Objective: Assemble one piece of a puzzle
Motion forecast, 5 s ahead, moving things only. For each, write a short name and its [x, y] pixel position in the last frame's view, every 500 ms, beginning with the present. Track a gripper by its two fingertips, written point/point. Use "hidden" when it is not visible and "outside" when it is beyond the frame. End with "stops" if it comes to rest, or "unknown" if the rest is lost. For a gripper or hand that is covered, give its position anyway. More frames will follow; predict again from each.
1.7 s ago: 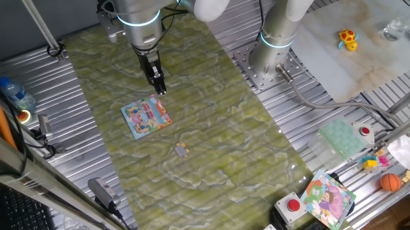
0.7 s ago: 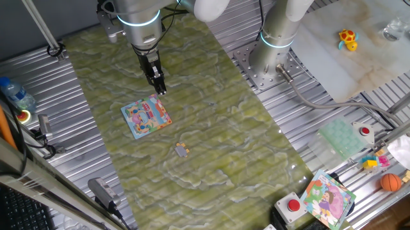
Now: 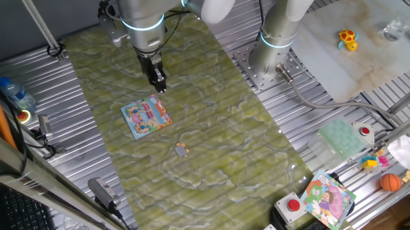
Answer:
gripper: [161, 93]/[149, 76] [158, 89]/[153, 82] [155, 85]/[155, 85] [156, 87]/[156, 87] [158, 93]/[158, 93] [162, 103]/[162, 103] [164, 110]/[164, 110] [164, 111]/[164, 111] [163, 114]/[163, 114] stops

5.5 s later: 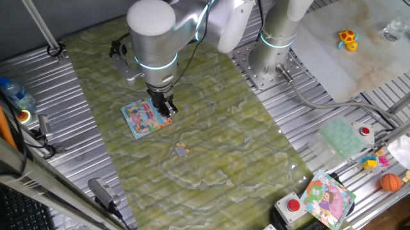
gripper: [164, 115]/[164, 115] [164, 115]/[164, 115] [164, 115]/[164, 115] [164, 115]/[164, 115] [164, 115]/[164, 115] [164, 115]/[164, 115] [163, 119]/[163, 119] [164, 119]/[164, 119] [165, 119]/[165, 119] [172, 127]/[171, 125] [178, 131]/[174, 125]

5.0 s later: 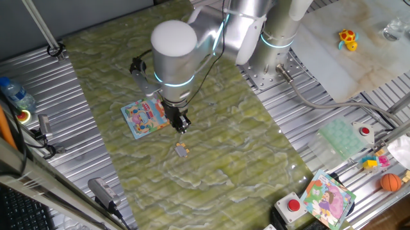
gripper: [178, 131]/[174, 125] [177, 142]/[169, 128] [179, 152]/[169, 134] [182, 153]/[173, 134] [183, 151]/[174, 133] [185, 152]/[175, 134] [187, 154]/[178, 139] stops

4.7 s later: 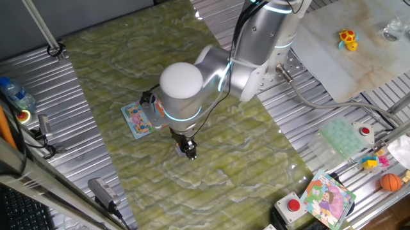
small grey and orange puzzle piece: [182, 150] [182, 150] [182, 150] [182, 150] [182, 150] [182, 150] [182, 150] [182, 150] [180, 149] [176, 145] [168, 136]
gripper: [189, 156]/[177, 139] [190, 155]/[178, 139] [190, 155]/[178, 139] [190, 156]/[178, 140] [189, 158]/[177, 142] [189, 158]/[177, 142] [189, 158]/[177, 142] [188, 156]/[179, 143] [187, 155]/[178, 142] [181, 149]/[173, 137] [173, 140]/[164, 128]

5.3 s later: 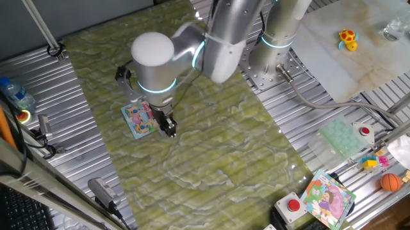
small grey and orange puzzle piece: [164, 129] [159, 123] [152, 118] [148, 118] [148, 118] [146, 117] [142, 116] [138, 119] stops
gripper: [169, 134]/[160, 123] [164, 127]/[155, 115] [156, 123]/[148, 112] [154, 123]/[146, 111] [154, 123]/[146, 112] [153, 123]/[146, 111] [146, 122]/[139, 110] [143, 124]/[136, 112] stops

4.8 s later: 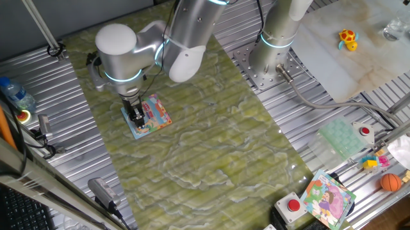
gripper: [140, 126]/[133, 114] [140, 125]/[133, 113] [140, 125]/[134, 113] [140, 125]/[134, 113] [140, 125]/[134, 113] [140, 125]/[134, 113] [140, 125]/[134, 113] [141, 126]/[133, 112] [141, 126]/[132, 110] [141, 129]/[134, 116] [138, 125]/[137, 122]

